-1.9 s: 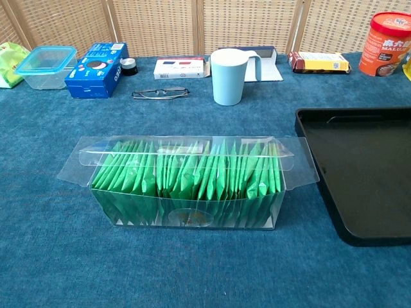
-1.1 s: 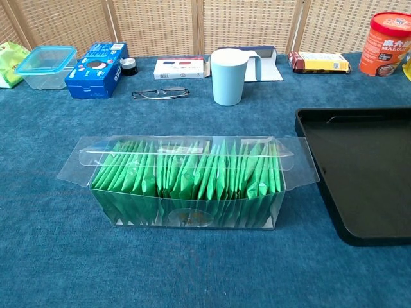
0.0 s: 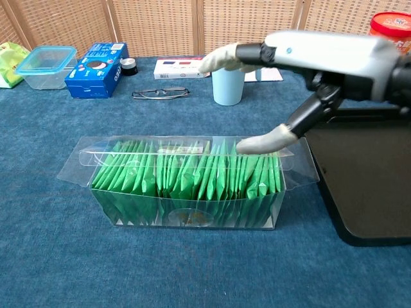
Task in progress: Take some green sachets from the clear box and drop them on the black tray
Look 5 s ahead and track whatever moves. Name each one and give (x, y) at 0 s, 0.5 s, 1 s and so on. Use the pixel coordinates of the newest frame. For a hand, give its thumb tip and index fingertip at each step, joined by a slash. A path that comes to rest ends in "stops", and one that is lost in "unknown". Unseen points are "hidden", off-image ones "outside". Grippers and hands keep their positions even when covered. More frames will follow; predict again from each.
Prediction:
clear plastic box with hinged lid: (188, 181) (188, 181) (188, 181) (188, 171) (188, 162) (188, 160) (190, 158) (197, 152) (208, 146) (213, 147) (213, 150)
green tea sachet: (222, 182) (222, 182) (222, 182) (221, 179) (222, 180) (222, 179) (223, 179) (230, 176) (240, 171) (243, 168) (243, 168)
green tea sachet: (211, 183) (211, 183) (211, 183) (211, 181) (211, 181) (212, 181) (213, 180) (220, 177) (230, 172) (233, 169) (233, 169)
green tea sachet: (202, 182) (202, 182) (202, 182) (202, 179) (202, 180) (203, 179) (204, 179) (211, 176) (221, 171) (223, 168) (223, 168)
five-fingered robot hand: (238, 148)/(200, 69) (224, 180)/(189, 97) (217, 175)/(187, 92) (224, 116)/(203, 76) (236, 102)/(214, 83) (240, 100)/(232, 103) (247, 94)/(243, 104) (253, 89)/(250, 103) (259, 78)/(258, 93) (263, 81)/(250, 87) (274, 80)/(257, 67)

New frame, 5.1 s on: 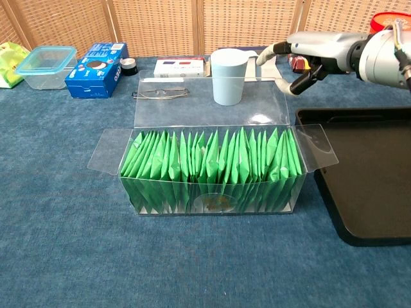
green tea sachet: (243, 168) (243, 168) (243, 168) (243, 168) (243, 168) (241, 169) (239, 169) (236, 168) (236, 167) (236, 167) (236, 160)
green tea sachet: (233, 169) (233, 169) (233, 169) (233, 169) (233, 169) (231, 170) (228, 169) (222, 167) (219, 167) (216, 166) (216, 158)
green tea sachet: (223, 168) (223, 168) (223, 168) (223, 168) (223, 168) (221, 169) (218, 169) (212, 167) (209, 166) (207, 166) (209, 158)
five-fingered robot hand: (276, 80)/(258, 63) (263, 81)/(250, 44) (263, 116)/(228, 72) (257, 142)/(218, 105) (261, 156)/(217, 128) (253, 166)/(212, 148) (246, 167)/(207, 147) (235, 161)/(205, 146) (231, 157)/(213, 147) (230, 157)/(218, 149) (231, 147)/(230, 138)

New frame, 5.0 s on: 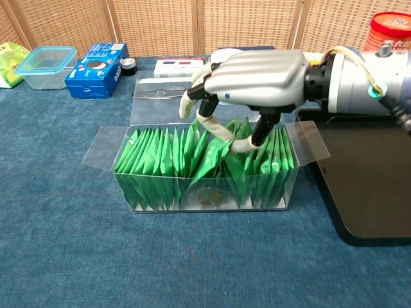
green tea sachet: (236, 160) (235, 142) (272, 100) (345, 136) (384, 160) stops
green tea sachet: (216, 158) (223, 137) (270, 71) (336, 41) (379, 40) (357, 74) (319, 128) (353, 142) stops
green tea sachet: (209, 158) (220, 130) (268, 62) (341, 28) (385, 26) (379, 81) (364, 172) (371, 179) stops
five-fingered robot hand: (231, 147)/(230, 138) (254, 121)/(256, 108) (301, 72)/(308, 57) (376, 39)/(381, 24) outside outside outside outside outside outside outside

